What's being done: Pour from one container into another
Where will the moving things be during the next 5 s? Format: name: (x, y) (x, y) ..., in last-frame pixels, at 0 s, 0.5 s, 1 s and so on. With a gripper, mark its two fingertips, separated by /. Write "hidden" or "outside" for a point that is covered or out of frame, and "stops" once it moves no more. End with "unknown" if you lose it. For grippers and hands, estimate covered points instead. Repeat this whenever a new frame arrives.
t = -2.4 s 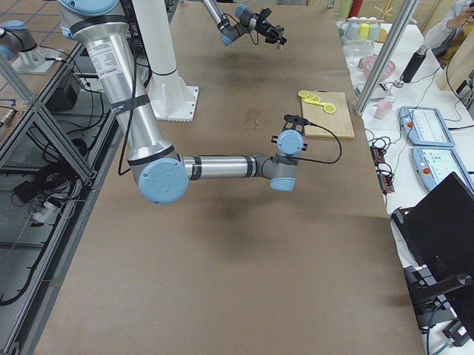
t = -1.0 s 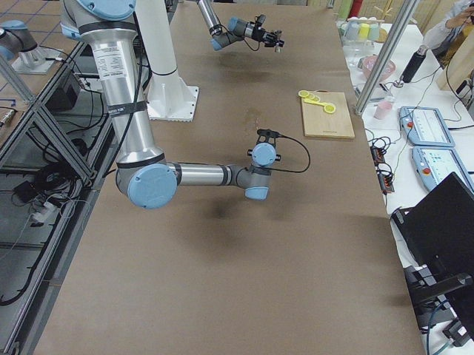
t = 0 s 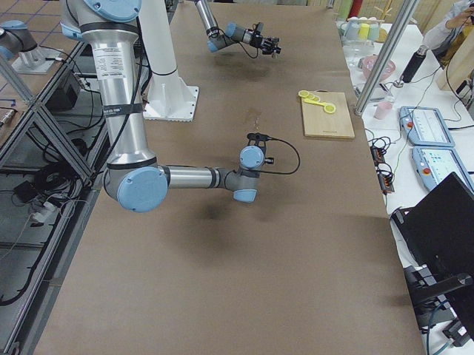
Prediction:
robot's right gripper: (255, 160)/(265, 161) (254, 161)/(264, 162) (251, 159)/(269, 162) (252, 157)/(271, 160) (252, 152)/(271, 155) (257, 149)/(276, 153) (273, 152)/(292, 159) (287, 161)/(305, 172) (292, 181)/(306, 196) (294, 203)/(304, 223) (289, 226)/(293, 249)

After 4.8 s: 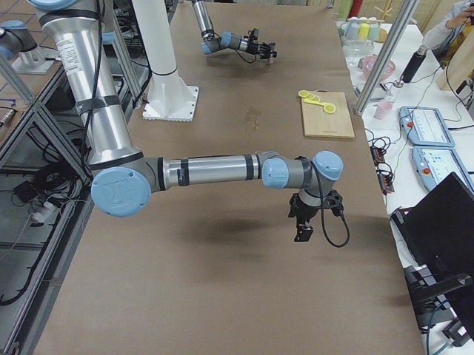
robot's left gripper: (276, 55)/(276, 57) (276, 55)/(276, 57) (276, 56)/(276, 58) (276, 57)/(276, 59) (276, 57)/(276, 59) (275, 57)/(275, 60) (275, 56)/(275, 61) (274, 53)/(273, 61) (273, 50)/(272, 59) (270, 43)/(269, 51) (269, 37)/(268, 44)
robot's right gripper: (291, 219)/(297, 241) (279, 236)/(280, 261) (253, 239)/(251, 265) (252, 227)/(251, 253) (254, 223)/(253, 249) stops

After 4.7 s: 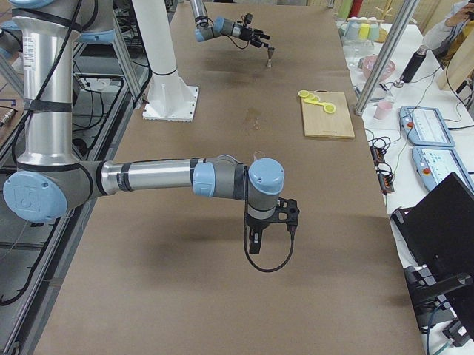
robot's left gripper: (269, 40)/(268, 47) (269, 35)/(267, 42) (277, 34)/(274, 42) (289, 30)/(287, 38) (296, 18)/(296, 25) (291, 9)/(295, 14) (285, 3)/(287, 9) outside/(274, 5) outside/(268, 1) outside outside

